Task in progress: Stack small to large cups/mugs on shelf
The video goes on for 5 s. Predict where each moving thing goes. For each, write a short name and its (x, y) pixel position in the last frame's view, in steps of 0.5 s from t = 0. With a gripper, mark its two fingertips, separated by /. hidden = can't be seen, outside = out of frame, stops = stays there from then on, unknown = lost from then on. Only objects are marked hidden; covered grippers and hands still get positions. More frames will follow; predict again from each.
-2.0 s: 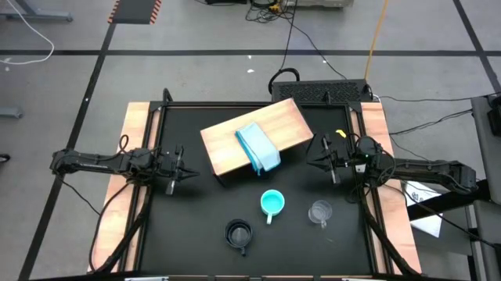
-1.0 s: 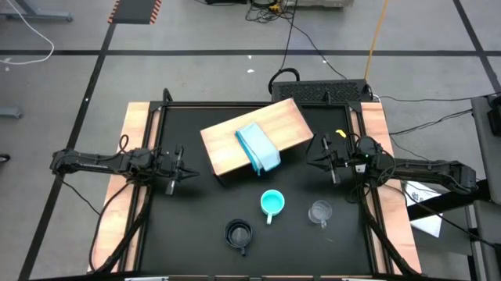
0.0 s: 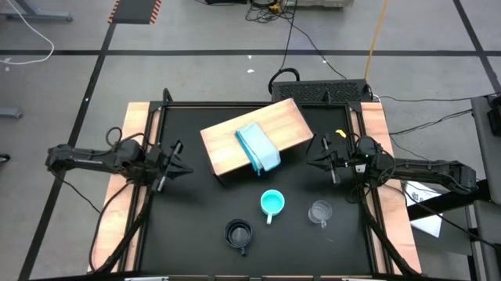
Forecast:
left gripper: (193, 172)/(193, 170) (207, 175)/(207, 174) (219, 183)/(219, 181) (228, 196)/(229, 194) (235, 208)/(237, 206) (243, 221)/(245, 218) (238, 231)/(248, 223) (233, 233)/(247, 223) (231, 234)/(245, 225) (230, 236)/(243, 228) (228, 237)/(240, 230)

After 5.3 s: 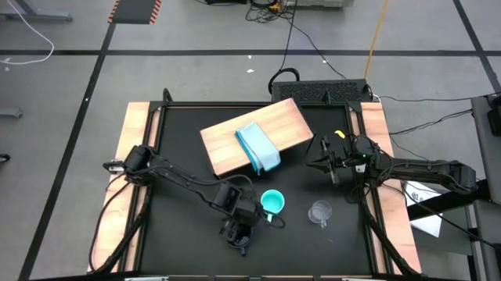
dark blue mug: (239, 235) (239, 235) (236, 233) (234, 230) (235, 224) (235, 219) (234, 208) (232, 193) (231, 183) (230, 175) (230, 161)
left gripper: (227, 237)/(239, 231) (226, 237)/(234, 233) (225, 236)/(230, 233) (224, 233)/(228, 230) (225, 227)/(229, 225) (225, 222)/(229, 219) (224, 211)/(228, 208) (222, 196)/(226, 194) (221, 185)/(225, 183) (221, 177)/(225, 175) (221, 163)/(225, 161)

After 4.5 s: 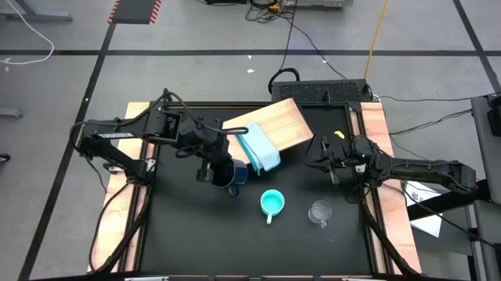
dark blue mug: (230, 175) (230, 161) (230, 147) (228, 139) (224, 135) (219, 138) stops
left gripper: (221, 177)/(225, 175) (221, 163)/(225, 161) (221, 150)/(225, 147) (218, 142)/(222, 139) (214, 139)/(218, 137) (210, 141)/(214, 139) stops

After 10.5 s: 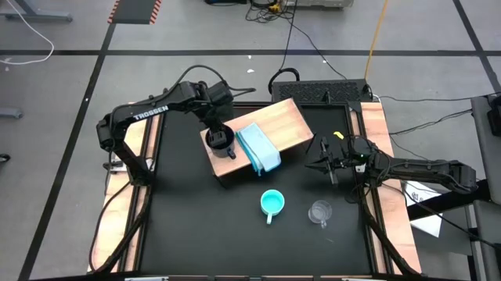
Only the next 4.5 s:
left gripper: (210, 144)/(220, 139) (209, 144)/(220, 138) (209, 143)/(220, 137) (209, 142)/(220, 136) (208, 136)/(219, 130) (205, 131)/(214, 126) (201, 130)/(207, 126) (195, 137)/(197, 135) (190, 148)/(191, 146) (197, 163)/(197, 161)

